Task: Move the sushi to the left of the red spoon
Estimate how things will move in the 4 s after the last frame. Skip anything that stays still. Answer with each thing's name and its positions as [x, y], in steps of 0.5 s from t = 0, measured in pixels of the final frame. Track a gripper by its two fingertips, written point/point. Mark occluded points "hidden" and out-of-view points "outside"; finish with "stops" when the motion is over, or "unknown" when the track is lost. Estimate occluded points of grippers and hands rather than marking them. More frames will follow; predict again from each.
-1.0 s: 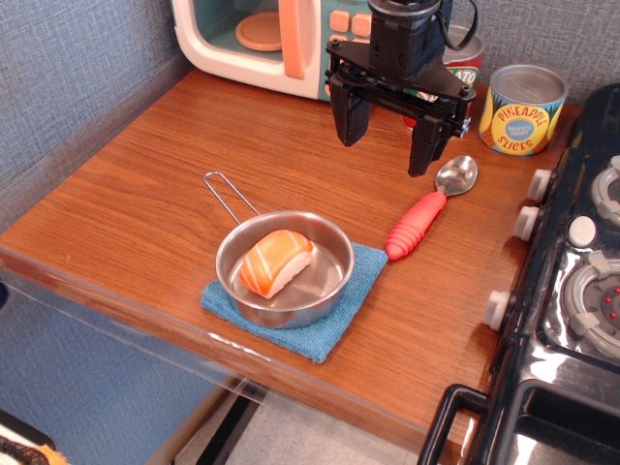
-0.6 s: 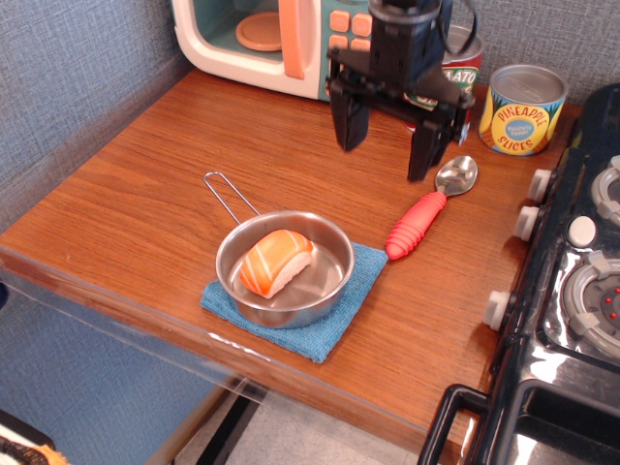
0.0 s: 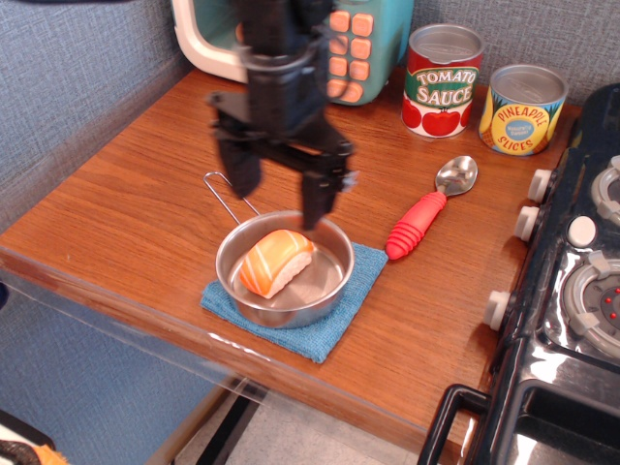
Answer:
salmon sushi: [276, 263] [276, 263] [265, 262] [266, 244] [333, 146] [340, 155] [346, 164] stops
small steel pan: [284, 266] [284, 266] [276, 265] [265, 266] stops
black robot gripper: [243, 195]/[310, 228] [244, 229]/[307, 262] [230, 261]/[289, 293] [233, 264]/[283, 280] [303, 158]/[355, 176] [311, 167]/[356, 183] [319, 176]/[358, 189] [319, 152]/[367, 168] [319, 107]/[380, 128]

